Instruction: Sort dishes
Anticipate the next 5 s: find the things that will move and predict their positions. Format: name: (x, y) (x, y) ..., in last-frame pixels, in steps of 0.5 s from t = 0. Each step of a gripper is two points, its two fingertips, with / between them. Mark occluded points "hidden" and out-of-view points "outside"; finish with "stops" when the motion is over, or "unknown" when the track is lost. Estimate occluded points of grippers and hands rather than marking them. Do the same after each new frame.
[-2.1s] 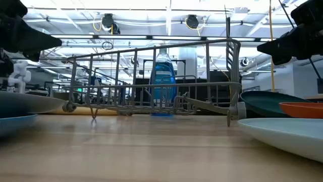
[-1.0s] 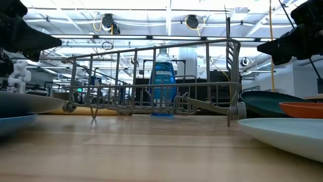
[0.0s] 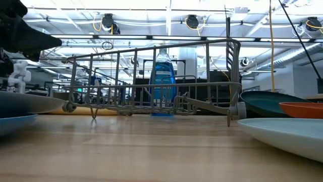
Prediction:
pale green plate: (303, 135) (303, 135) (303, 135) (303, 135) (303, 135) (303, 135) (303, 135) (303, 135) (303, 135) (305, 132) (305, 125)
orange plate: (312, 111) (312, 111) (312, 111) (312, 111) (312, 111) (312, 111) (312, 111) (312, 111) (312, 111) (312, 106) (311, 97)
robot's left gripper: (58, 40)/(58, 40) (59, 40)/(59, 40) (59, 27)/(59, 27) outside outside outside outside outside stops

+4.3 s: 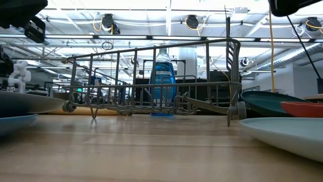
pale green plate: (304, 135) (305, 128) (305, 121) (304, 124) (298, 145) (298, 147) (298, 147) (298, 147) (298, 143) (298, 126) (298, 109)
orange plate: (313, 110) (311, 100) (310, 91) (311, 93) (317, 113) (317, 116) (317, 116) (317, 116) (317, 116) hidden hidden
robot's right gripper: outside outside outside outside outside outside outside/(309, 78) outside/(307, 82) outside/(305, 87) (322, 111)/(295, 114) (320, 141)/(292, 133)

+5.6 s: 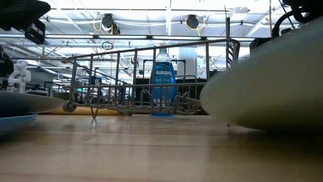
pale green plate: (284, 85) (278, 96) (298, 121) (300, 137) (301, 140) (296, 143) (294, 138) (293, 131) (291, 132) (288, 145) (288, 144)
robot's left gripper: (45, 3)/(45, 3) (46, 3)/(46, 3) (46, 3)/(46, 3) (46, 2)/(46, 2) (46, 2)/(46, 2) (46, 2)/(46, 2) (45, 3)/(45, 3) (46, 3)/(45, 3) (43, 0)/(43, 0) outside outside
robot's right gripper: (297, 139)/(281, 125) (297, 136)/(273, 126) (293, 134)/(276, 126) (299, 125)/(277, 119) (315, 140)/(289, 132) (300, 136)/(292, 134) (294, 135)/(294, 135) (291, 134)/(291, 134) (287, 121)/(287, 121) (288, 120)/(288, 120) (287, 118)/(287, 118)

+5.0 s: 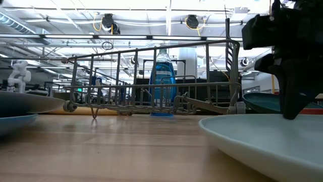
pale green plate: (288, 144) (288, 138) (288, 136) (288, 136) (290, 138) (287, 127) (278, 99) (270, 33) hidden hidden hidden
robot's left gripper: outside outside/(123, 19) (187, 61)/(169, 95) (213, 81)/(193, 115) (213, 98)/(191, 130) (214, 98)/(194, 128) (219, 91)/(211, 105) (222, 62)/(222, 62) outside outside outside
robot's right gripper: (287, 118)/(287, 118) (286, 108)/(286, 108) (289, 107)/(289, 107) (288, 107)/(288, 107) (288, 107)/(288, 107) (283, 95)/(283, 95) (278, 91)/(278, 91) (275, 69)/(269, 71) outside/(260, 15) outside outside

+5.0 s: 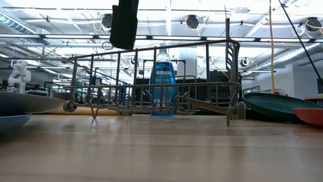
pale green plate: hidden hidden hidden hidden (199, 1) (188, 2) (160, 5) (135, 14) (125, 24) (120, 34) (116, 37)
robot's right gripper: outside outside outside outside outside outside outside outside outside outside (125, 1)/(125, 1)

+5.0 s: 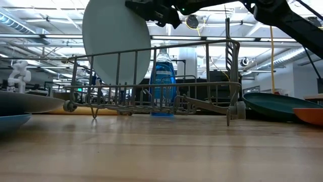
pale green plate: (117, 37) (113, 36) (115, 50) (115, 50) (117, 54) (117, 59) (117, 62) stops
robot's right gripper: (125, 1)/(125, 1) outside (124, 12)/(124, 12) (125, 8)/(125, 8) (125, 14)/(124, 13) (126, 14)/(121, 12) (125, 4)/(118, 2) outside outside outside outside

